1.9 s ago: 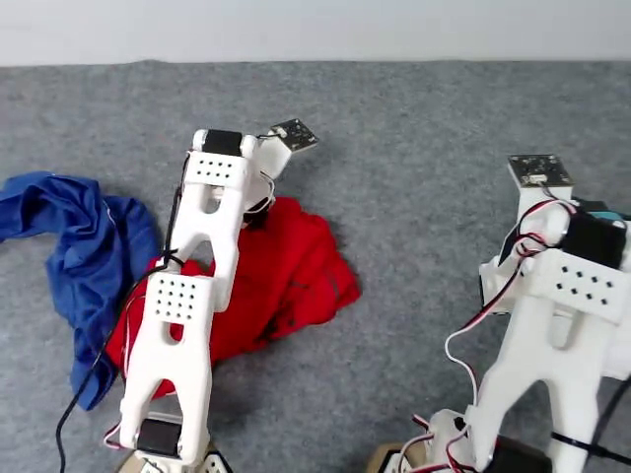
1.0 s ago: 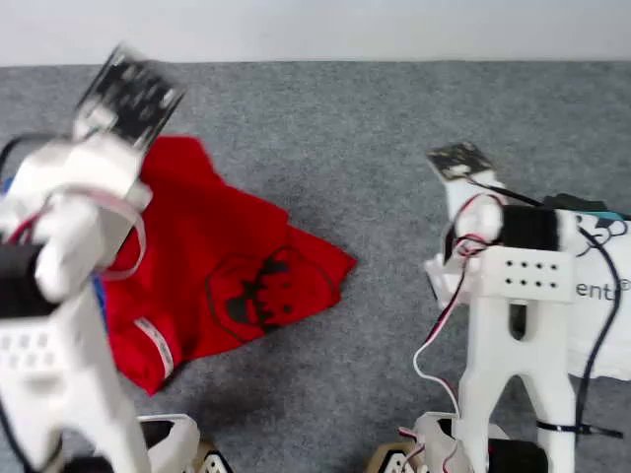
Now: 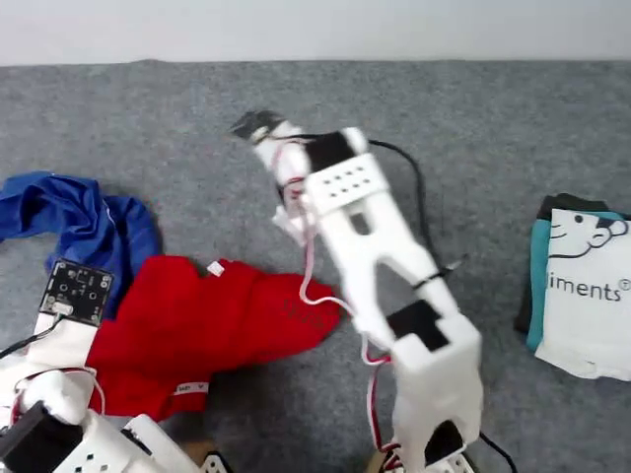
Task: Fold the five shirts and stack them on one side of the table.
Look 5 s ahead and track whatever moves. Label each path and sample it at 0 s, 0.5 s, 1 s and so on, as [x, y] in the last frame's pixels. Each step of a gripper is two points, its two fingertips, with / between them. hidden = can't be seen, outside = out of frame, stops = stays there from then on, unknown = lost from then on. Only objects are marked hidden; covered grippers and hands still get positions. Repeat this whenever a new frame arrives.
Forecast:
red T-shirt: [189, 329] [190, 330] [189, 330] [184, 322] [170, 328] [168, 330] [166, 333] [164, 335] [164, 318] [164, 301] [157, 261]
left gripper: [90, 350]/[83, 347] [90, 350]/[83, 347] [88, 349]/[81, 346] [77, 344]/[70, 342] [65, 337]/[58, 336] [65, 340]/[59, 339] [66, 342]/[59, 341] [66, 345]/[59, 344] [59, 333]/[52, 332] [53, 320]/[45, 319] [32, 265]/[24, 264]
right gripper: [304, 244]/[319, 234] [237, 289]/[249, 276] [237, 296]/[242, 291] [266, 227]/[273, 221] [333, 179]/[349, 168] [296, 215]/[309, 205] [258, 251]/[269, 242] [221, 287]/[229, 279] [240, 234]/[247, 228] [259, 182]/[266, 176] [285, 126]/[293, 120]

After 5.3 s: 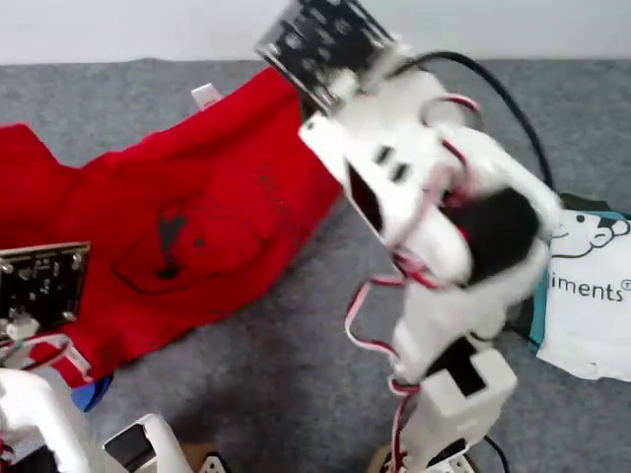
red T-shirt: [148, 225] [204, 183] [252, 178] [245, 203] [239, 234] [258, 253] [258, 230] [257, 222] [255, 234] [258, 259] [261, 283]
left gripper: [12, 209]/[3, 208] outside outside outside [89, 94]/[81, 90] [183, 132]/[177, 128] [170, 106]/[164, 103] [163, 100]/[157, 96] [160, 110]/[154, 107] [160, 162]/[154, 158] [167, 253]/[161, 249]
right gripper: [306, 87]/[314, 80] [407, 38]/[426, 28] [546, 41]/[570, 48] [527, 74]/[547, 76] [447, 127]/[460, 119] [401, 176]/[407, 172] [394, 131]/[400, 127] [392, 108]/[398, 104] [395, 133]/[401, 129] [402, 174]/[408, 170] [410, 210]/[416, 207]

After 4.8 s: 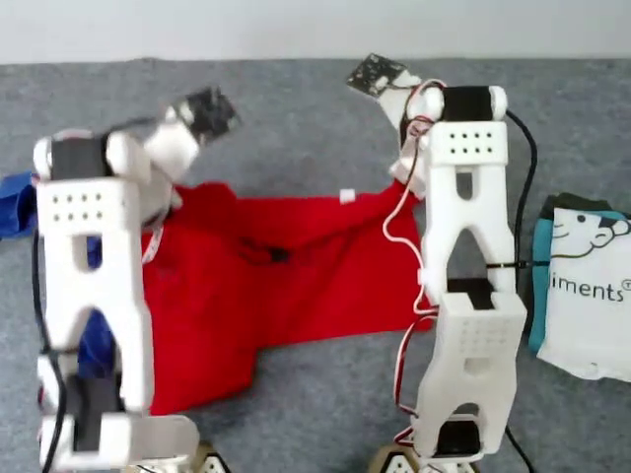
red T-shirt: [262, 278] [260, 289] [258, 294] stops
left gripper: [167, 215]/[161, 211] [168, 298]/[162, 294] [150, 307]/[144, 304] [138, 356]/[131, 351] [134, 344]/[111, 327] [126, 335]/[101, 321] [123, 335]/[98, 324] [123, 338]/[98, 326] [124, 339]/[98, 327] [124, 340]/[99, 328] [150, 309]/[125, 299]
right gripper: [406, 191]/[412, 187] [415, 233]/[421, 229] [407, 280]/[413, 276] [409, 284]/[420, 278] [386, 262]/[406, 251] [384, 301]/[405, 292] [407, 320]/[422, 310] [406, 317]/[415, 311] [406, 317]/[414, 312] [406, 318]/[414, 313] [406, 293]/[413, 289]

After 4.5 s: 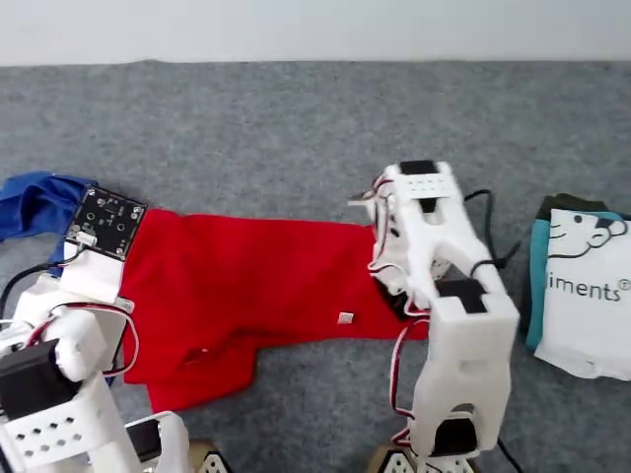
red T-shirt: [257, 296] [257, 295] [257, 295] [257, 295] [262, 292] [266, 289] stops
left gripper: [124, 340]/[99, 328] [150, 309]/[125, 299] [176, 279]/[152, 269] [202, 248]/[178, 239] [202, 246]/[179, 237] [202, 244]/[179, 236] [176, 264]/[159, 257] [172, 246]/[151, 240] [143, 259]/[123, 254] [137, 263]/[117, 259] [137, 265]/[117, 261]
right gripper: [406, 318]/[414, 313] [406, 293]/[413, 289] [405, 268]/[412, 264] [404, 242]/[411, 239] [406, 235]/[413, 232] [407, 227]/[415, 224] [422, 189]/[437, 186] [390, 198]/[407, 192] [395, 240]/[412, 234] [401, 242]/[416, 237] [407, 234]/[419, 230]

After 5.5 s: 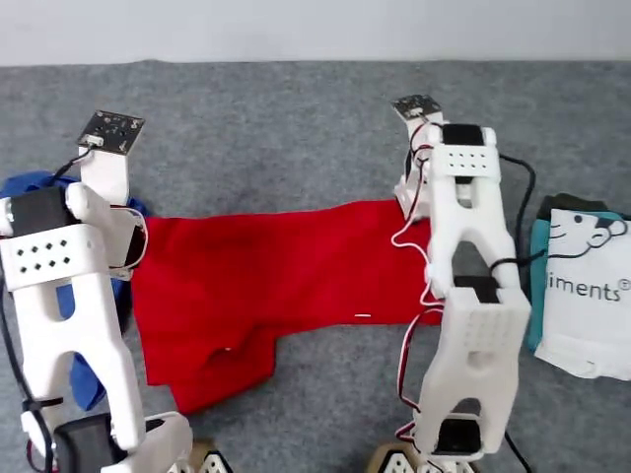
left gripper: [137, 267]/[117, 263] [137, 268]/[117, 264] [139, 270]/[120, 266] [140, 271]/[120, 267] [140, 271]/[120, 267] [140, 271]/[120, 267] [131, 274]/[111, 271] [109, 282]/[88, 280] [87, 291]/[65, 290] outside outside
right gripper: [414, 226]/[422, 223] [407, 225]/[416, 222] [408, 218]/[419, 215] [412, 213]/[423, 210] [414, 208]/[426, 205] [415, 214]/[425, 212] [419, 219]/[427, 216] [425, 206]/[435, 203] [431, 194]/[443, 190] [335, 252]/[347, 244] [246, 329]/[254, 316]

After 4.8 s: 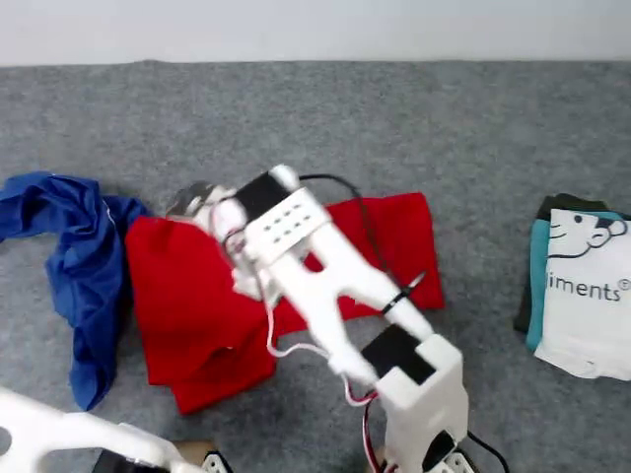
right gripper: [264, 305]/[274, 293] [219, 366]/[224, 351] [231, 367]/[236, 352] [238, 366]/[244, 352] [227, 360]/[232, 346] [232, 364]/[237, 353] [248, 366]/[251, 359] [256, 363]/[260, 356] [248, 374]/[252, 364] [241, 385]/[245, 373] [229, 392]/[232, 382]

